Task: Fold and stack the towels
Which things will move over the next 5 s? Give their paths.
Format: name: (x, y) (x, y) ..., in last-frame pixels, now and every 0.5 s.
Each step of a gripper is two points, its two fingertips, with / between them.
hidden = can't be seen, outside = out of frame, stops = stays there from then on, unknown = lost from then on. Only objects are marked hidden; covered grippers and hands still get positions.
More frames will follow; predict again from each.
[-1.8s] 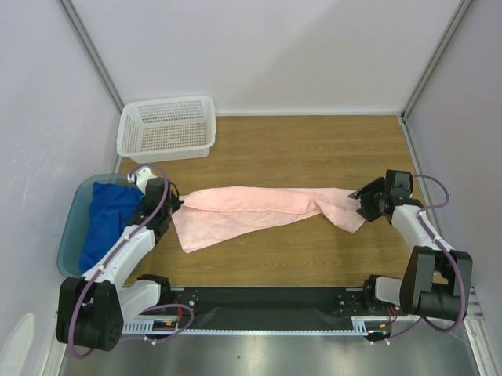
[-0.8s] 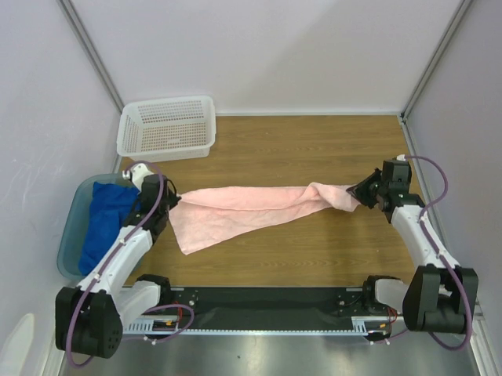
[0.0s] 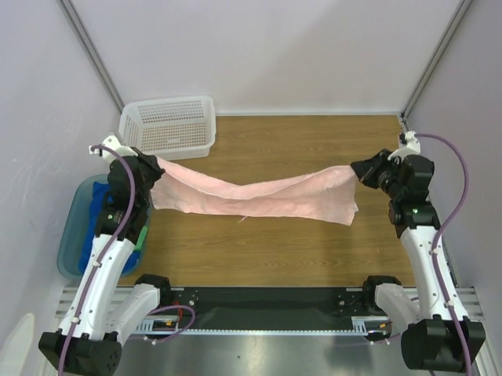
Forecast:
pink towel: (256, 197) (259, 192) (262, 179) (275, 207) (281, 234) (281, 231) (281, 223) (282, 218) (288, 216) stops
robot's left gripper: (153, 157)/(153, 157) (151, 159)/(151, 159) (116, 153)/(116, 153) (109, 190)/(109, 190) (149, 192)/(149, 192) (174, 193)/(174, 193) (179, 182)/(179, 182) (180, 181)/(180, 181) (162, 175)/(178, 162) (177, 173)/(199, 163) (179, 226)/(197, 215)
robot's right gripper: (353, 164)/(353, 164) (358, 164)/(358, 164) (400, 121)/(400, 121) (437, 161)/(437, 161) (407, 177)/(407, 177) (386, 184)/(386, 184) (378, 176)/(378, 176) (376, 172)/(376, 172) (377, 158)/(400, 168) (378, 154)/(402, 167) (336, 172)/(359, 182)

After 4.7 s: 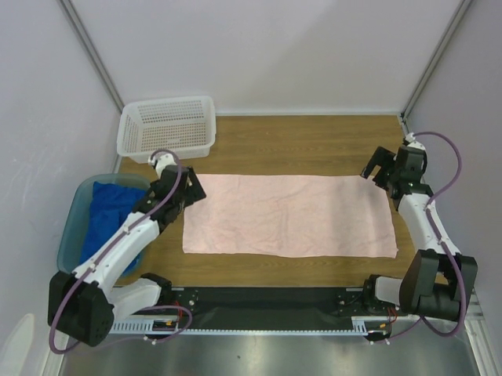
robot's left gripper: (178, 198)/(200, 189) (177, 241)/(192, 229) (177, 250)/(188, 240) (180, 252)/(186, 245) (182, 250)/(182, 250) (182, 250)/(182, 250) (185, 248)/(185, 248) (187, 248)/(187, 248) stops
robot's right gripper: (364, 170)/(388, 182) (315, 174)/(337, 181) (272, 169)/(293, 173) (251, 169)/(272, 172) (221, 168)/(241, 168) (193, 173)/(211, 173) (183, 175)/(200, 175) (182, 173)/(198, 172) (185, 176)/(199, 174) (185, 180)/(193, 179) (180, 183)/(195, 178)

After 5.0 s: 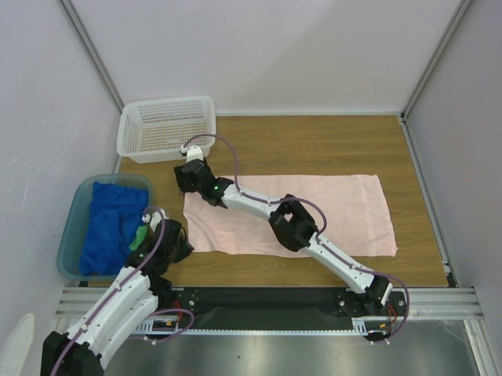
pink towel: (289, 215) (289, 215) (288, 215) (288, 214) (286, 211) (282, 206) (281, 206) (290, 207) (281, 204) (246, 201) (234, 202)
robot's left gripper: (190, 247)/(190, 247) (190, 247)/(190, 247) (190, 247)/(190, 247) (192, 247)/(192, 247) (193, 231)/(193, 231) (175, 217)/(175, 217) (182, 216)/(182, 216) (201, 213)/(201, 213) (200, 206)/(200, 206) (140, 200)/(140, 200) (155, 193)/(155, 193)
robot's right gripper: (180, 183)/(195, 178) (184, 184)/(194, 180) (190, 182)/(192, 182) (190, 173)/(190, 173) (186, 160)/(186, 160) (191, 147)/(191, 147) (189, 142)/(189, 142) (210, 135)/(210, 135) (223, 127)/(223, 127) (175, 120)/(175, 120) (175, 121)/(175, 121)

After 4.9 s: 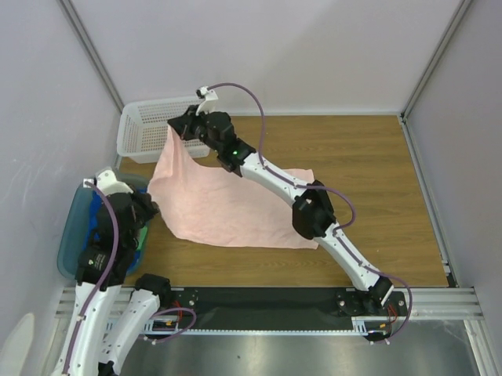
pink towel: (231, 201) (253, 204) (260, 204) (265, 203) (265, 203) (265, 204) (266, 204) (267, 204) (272, 206) stops
robot's left gripper: (148, 194)/(148, 194) (206, 200)/(206, 200) (238, 221)/(238, 221) (245, 211)/(245, 211) (246, 208)/(246, 208) (269, 214)/(269, 214) (278, 215)/(278, 215) (285, 223)/(285, 223) (295, 222)/(295, 222) (295, 219)/(295, 219) (294, 213)/(294, 213)
robot's right gripper: (171, 121)/(171, 121) (219, 121)/(219, 121) (254, 139)/(254, 139) (270, 133)/(270, 133) (272, 136)/(272, 136) (281, 134)/(281, 134) (285, 144)/(285, 144) (296, 153)/(296, 153) (303, 153)/(303, 153) (302, 142)/(302, 142) (303, 143)/(303, 143)

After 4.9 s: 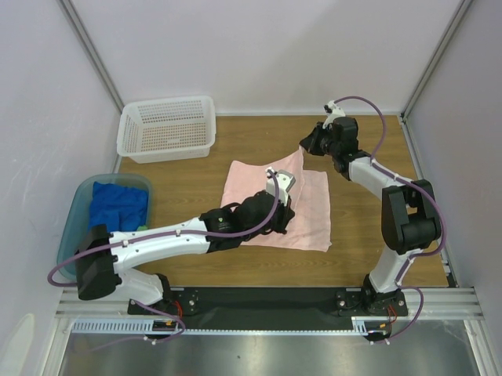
pink towel: (275, 204) (277, 205) (278, 206) (286, 206) (288, 207) (288, 205) (288, 206) (289, 206) (291, 209) (295, 209) (297, 211)
robot's left gripper: (294, 213)/(294, 213) (299, 219)/(299, 219) (307, 227)/(307, 227) (316, 231)/(316, 231) (314, 230)/(314, 230) (310, 214)/(310, 214) (309, 214)/(309, 214) (316, 227)/(316, 227) (320, 238)/(320, 238) (324, 241)/(324, 241) (331, 245)/(331, 245)
robot's right gripper: (302, 142)/(302, 142) (311, 146)/(311, 146) (319, 156)/(319, 156) (332, 163)/(332, 163) (332, 168)/(332, 168) (321, 142)/(321, 142) (324, 139)/(324, 139) (335, 155)/(335, 155) (346, 172)/(346, 172) (348, 178)/(358, 182) (359, 165)/(374, 174)

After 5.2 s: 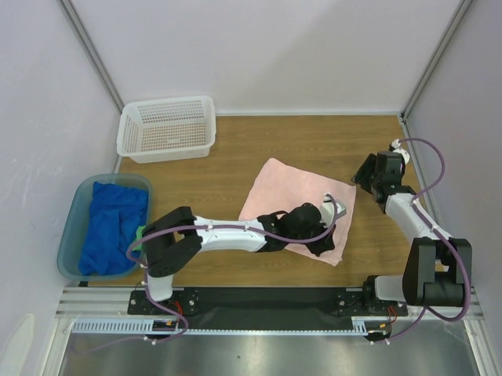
pink towel: (298, 212) (299, 213) (299, 213) (299, 213) (299, 212) (295, 212) (288, 212) stops
robot's left gripper: (334, 248)/(334, 248) (323, 246)/(338, 262) (257, 220)/(269, 220) (238, 232)/(250, 229) (235, 229)/(245, 227) (233, 204)/(241, 201) (235, 181)/(242, 179) (248, 165)/(254, 163) (238, 160)/(254, 158) (224, 199)/(245, 195) (224, 250)/(240, 242)
robot's right gripper: (357, 176)/(371, 185) (351, 184)/(365, 193) (330, 190)/(341, 195) (319, 197)/(329, 200) (321, 205)/(330, 207) (323, 216)/(330, 219) (308, 227)/(315, 230) (291, 235)/(298, 237) (291, 213)/(305, 216) (324, 208)/(344, 218) (324, 235)/(342, 246)

